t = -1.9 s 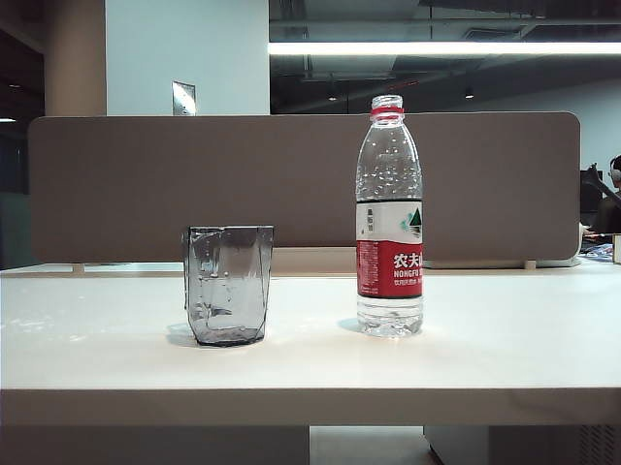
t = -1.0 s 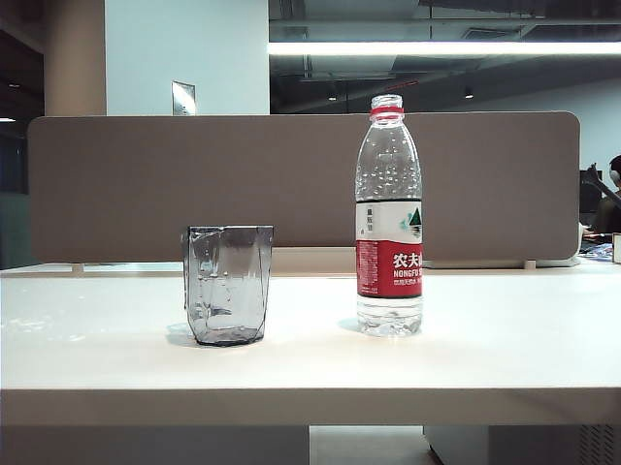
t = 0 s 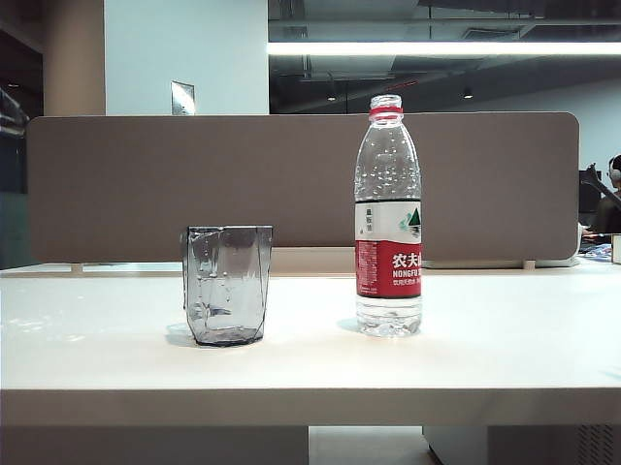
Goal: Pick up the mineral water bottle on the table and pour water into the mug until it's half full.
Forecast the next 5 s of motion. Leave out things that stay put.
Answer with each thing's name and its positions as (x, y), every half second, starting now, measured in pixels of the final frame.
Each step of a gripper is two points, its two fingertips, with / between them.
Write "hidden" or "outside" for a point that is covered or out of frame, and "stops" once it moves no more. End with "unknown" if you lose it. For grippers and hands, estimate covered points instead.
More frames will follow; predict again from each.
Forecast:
clear water bottle with red label: (389, 218) (389, 218) (389, 218) (389, 218) (389, 218) (388, 218) (383, 220) (384, 218) (379, 199) (386, 201) (383, 192)
robot's right gripper: outside (501, 133)/(516, 135) (518, 191)/(556, 203) (455, 243)/(530, 259) (386, 254)/(450, 263) (348, 258)/(405, 265) (341, 269)/(397, 276) (354, 270)/(389, 274) (366, 274)/(389, 268) (400, 261)/(421, 240) (405, 241)/(419, 214)

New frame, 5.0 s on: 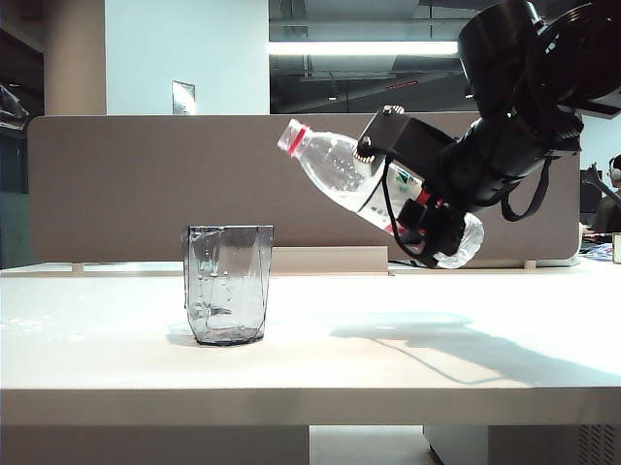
clear water bottle with red label: (382, 192) (368, 200) (368, 187) (358, 167) (347, 169) (350, 170) (357, 171) (363, 171) stops
robot's right gripper: (406, 242)/(419, 215) (402, 246)/(406, 214) (406, 229)/(407, 196) (397, 196)/(396, 163) (384, 195)/(381, 162) (391, 195)/(388, 162) (400, 194)/(397, 161) (404, 193)/(401, 160) stops

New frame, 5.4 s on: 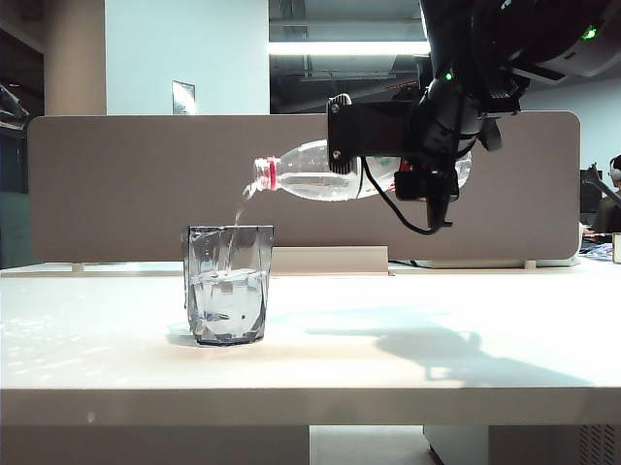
clear water bottle with red label: (365, 170) (368, 177) (372, 185) (372, 200) (369, 209) (366, 218) stops
robot's right gripper: (406, 192)/(403, 159) (375, 218)/(390, 191) (362, 246)/(395, 241) (348, 258)/(381, 262) (334, 270)/(381, 275) (334, 280)/(398, 285) (485, 240)/(486, 240) (510, 252)/(511, 252) outside outside outside

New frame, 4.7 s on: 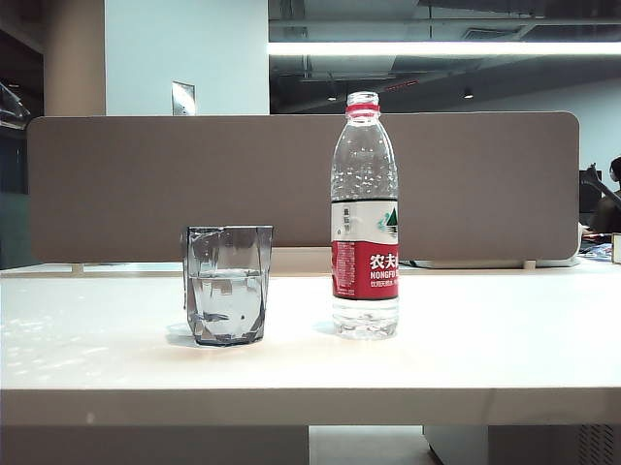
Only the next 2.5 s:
robot's left gripper: (27, 121)/(27, 121) (27, 121)/(27, 121) outside outside outside outside

